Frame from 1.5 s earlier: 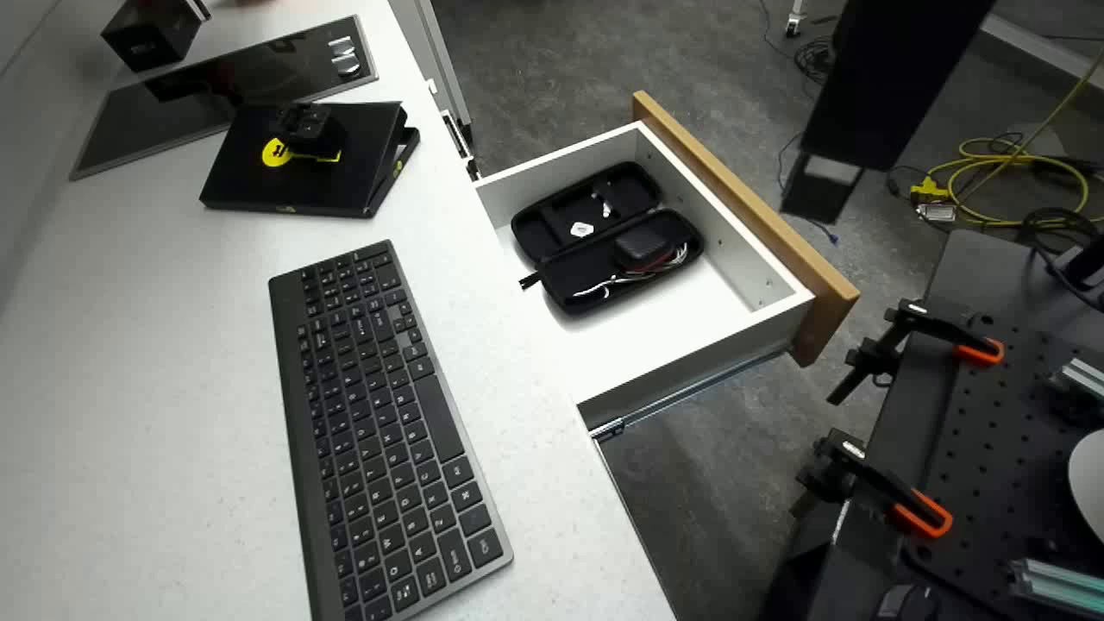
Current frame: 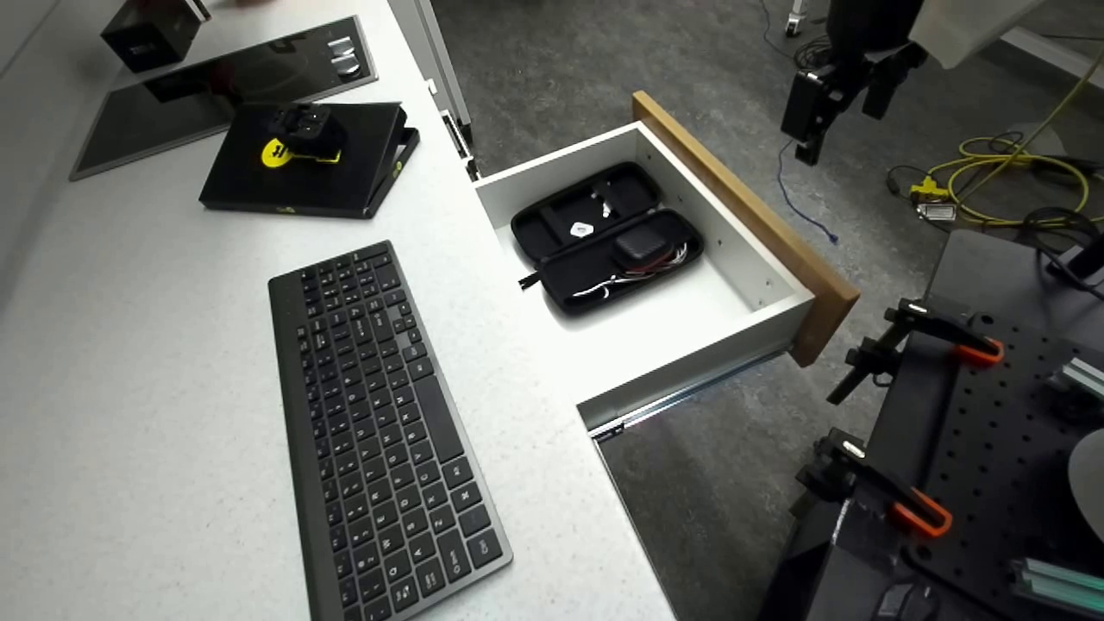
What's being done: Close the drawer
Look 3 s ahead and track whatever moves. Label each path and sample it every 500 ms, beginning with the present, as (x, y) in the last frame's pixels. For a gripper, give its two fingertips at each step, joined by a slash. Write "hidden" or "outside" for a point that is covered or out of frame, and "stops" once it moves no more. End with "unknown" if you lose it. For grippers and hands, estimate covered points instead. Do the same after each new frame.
black robot gripper: (806, 159)/(875, 116) (806, 160)/(878, 120) (807, 162)/(881, 125) (774, 169)/(845, 140) (720, 183)/(790, 163) (643, 232)/(709, 208) (563, 286)/(625, 256)

